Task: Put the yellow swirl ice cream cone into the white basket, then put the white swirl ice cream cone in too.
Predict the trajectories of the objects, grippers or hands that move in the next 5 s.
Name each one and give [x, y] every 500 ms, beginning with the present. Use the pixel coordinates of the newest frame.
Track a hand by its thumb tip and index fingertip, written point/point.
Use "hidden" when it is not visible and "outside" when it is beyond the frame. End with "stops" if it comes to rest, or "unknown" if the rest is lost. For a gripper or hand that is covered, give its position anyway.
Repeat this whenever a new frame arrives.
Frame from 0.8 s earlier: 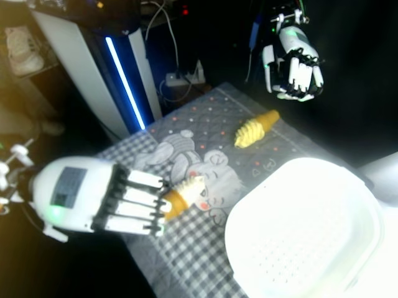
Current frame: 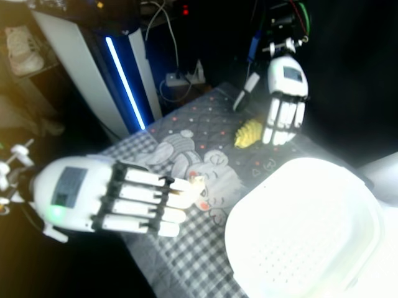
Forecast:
yellow swirl ice cream cone: [256, 129] [256, 129] [272, 123] [297, 159] [306, 185] [307, 190] [306, 192] stops
white swirl ice cream cone: [182, 197] [182, 197] [182, 197] [182, 197] [182, 197] [182, 197] [182, 197] [182, 197] [179, 201] [205, 219] [239, 242]
left robot hand: [149, 172]/[192, 186] [150, 173]/[192, 187] [150, 172]/[192, 187] [156, 172]/[199, 187] [162, 171]/[201, 184] [168, 175]/[204, 186] [175, 180]/[207, 190] [182, 184]/[211, 194] [171, 192]/[204, 204] [198, 189]/[251, 208] [234, 185]/[311, 211]
right robot hand: [235, 110]/[266, 143] [239, 120]/[262, 153] [256, 119]/[280, 142] [274, 154]/[307, 181] [279, 175]/[323, 214] [267, 154]/[316, 186] [252, 124]/[303, 144] [237, 95]/[290, 102] [238, 97]/[289, 106] [236, 97]/[286, 107] [233, 97]/[282, 108]

